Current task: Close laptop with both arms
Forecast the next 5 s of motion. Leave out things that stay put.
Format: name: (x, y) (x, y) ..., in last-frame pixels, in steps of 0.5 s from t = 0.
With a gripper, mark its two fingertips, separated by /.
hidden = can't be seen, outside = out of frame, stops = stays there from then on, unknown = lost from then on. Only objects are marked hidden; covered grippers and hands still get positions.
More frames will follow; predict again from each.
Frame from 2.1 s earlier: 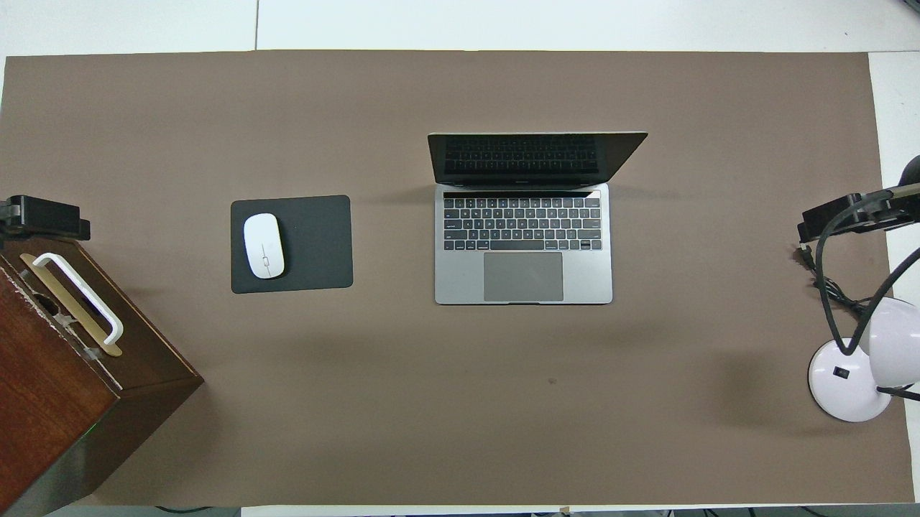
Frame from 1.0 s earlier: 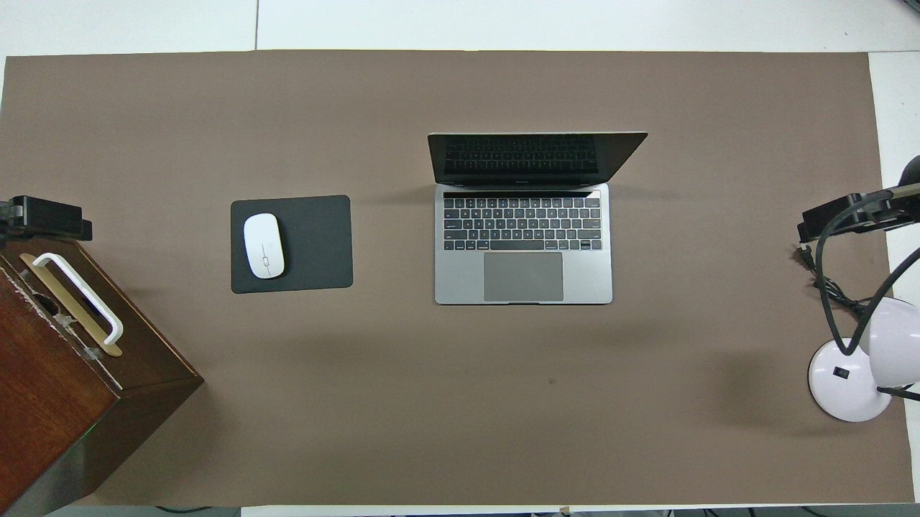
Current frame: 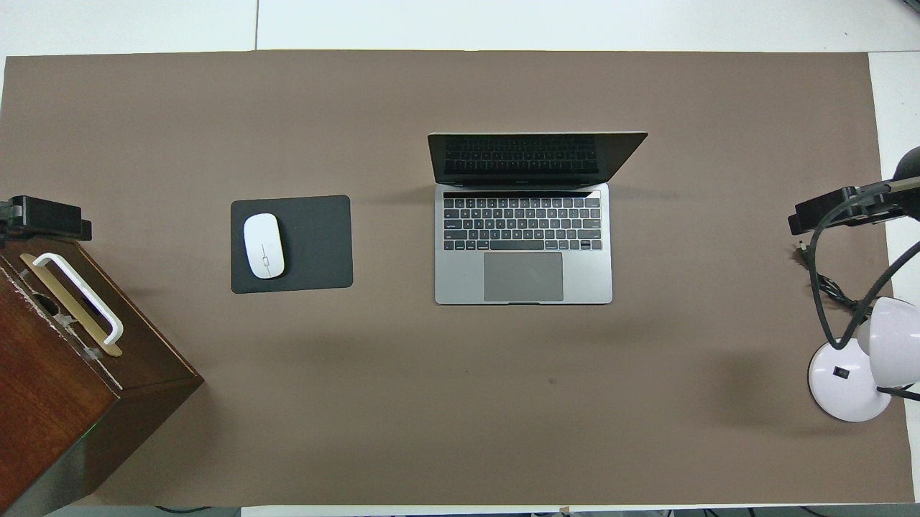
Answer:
robot's left gripper: (80, 230)/outside (82, 234)/(31, 240) (53, 230)/(52, 230) (110, 214)/(109, 214) (227, 235)/(226, 235) (287, 267)/(287, 267) (339, 281)/(338, 281) (399, 286)/(399, 286) (427, 286)/(426, 286) (442, 282)/(442, 282) (448, 274)/(448, 274)
robot's right gripper: (870, 214)/(796, 224) (861, 215)/(789, 228) (815, 174)/(752, 197) (760, 143)/(727, 157) (697, 103)/(697, 104) (654, 73)/(654, 74) (616, 60)/(616, 60) (599, 72)/(598, 72) (583, 84)/(582, 84) (572, 100)/(572, 100) (569, 104)/(569, 104)

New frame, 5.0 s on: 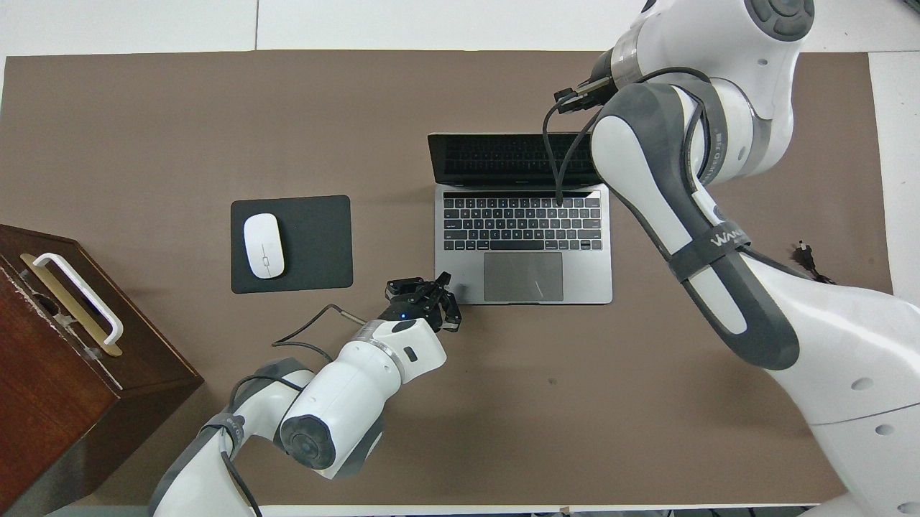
silver laptop: (526, 217) (526, 217) (526, 217) (526, 226) (525, 238) stops
robot's right gripper: (569, 104)/(568, 104) (567, 108)/(567, 109) (567, 119)/(566, 119) (568, 139)/(567, 139) (568, 176)/(567, 176) (573, 213)/(572, 213) (574, 226)/(574, 226) (575, 231)/(574, 231) (575, 236)/(574, 236) (566, 241)/(566, 241) (566, 241)/(566, 241)

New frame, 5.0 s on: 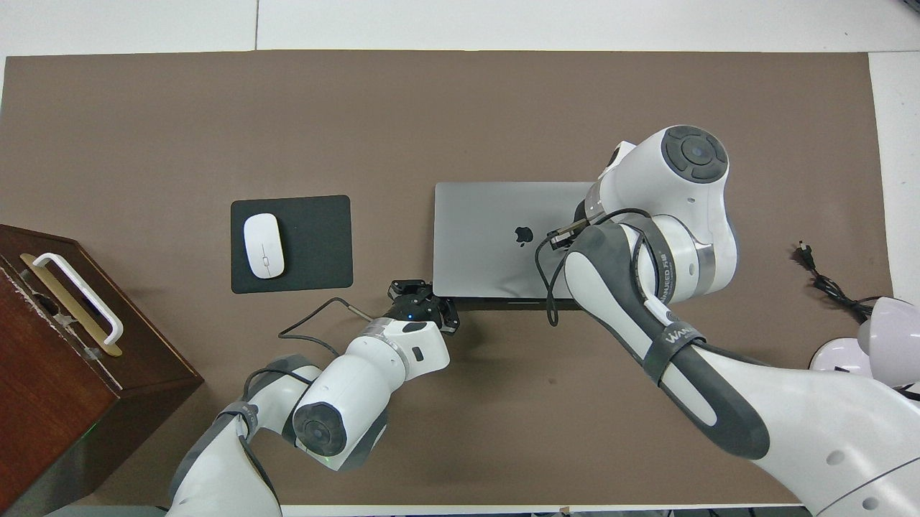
robot's left gripper: (447, 279)/(447, 279) (447, 279)/(447, 279) (447, 279)/(447, 279) (445, 277)/(444, 277) (439, 282)/(438, 282) (415, 325)/(414, 325) (358, 338)/(357, 338) (279, 320)/(265, 315) (172, 289)/(105, 281) (118, 274)/(46, 274) (54, 233)/outside
robot's right gripper: (566, 241)/(566, 241) (568, 242)/(567, 243) (578, 247)/(577, 247) (604, 257)/(604, 257) (664, 260)/(643, 265) (717, 261)/(651, 276) (745, 264)/(677, 276) (772, 259)/(703, 268) (798, 234)/(728, 239) (799, 238)/(729, 243) (817, 236)/(746, 239)

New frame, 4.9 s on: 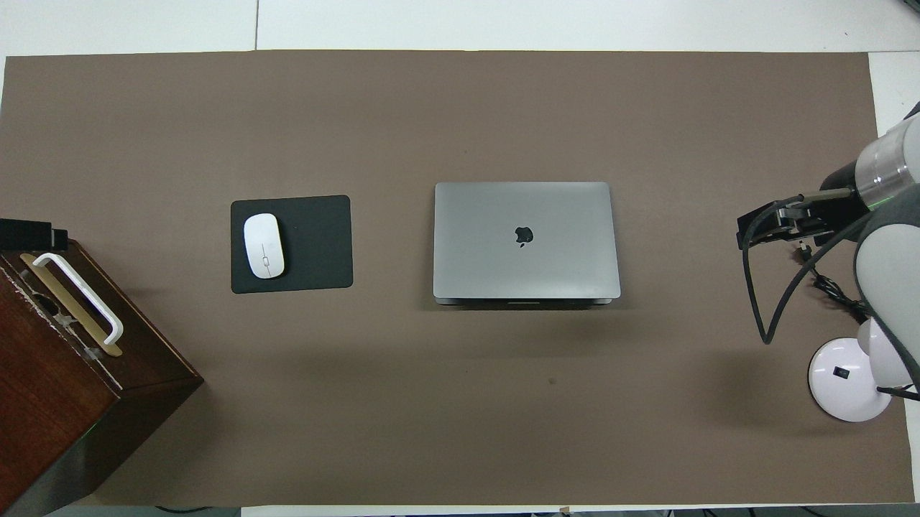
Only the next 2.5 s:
robot's left gripper: (55, 237)/outside (62, 231)/outside (99, 230)/(23, 231) (102, 229)/(25, 229) (98, 222)/(20, 222) (91, 221)/(14, 221)
robot's right gripper: (814, 237)/(743, 239) (849, 237)/(776, 236) (856, 235)/(782, 234) (859, 228)/(785, 228) (861, 222)/(785, 216) (860, 222)/(785, 216)

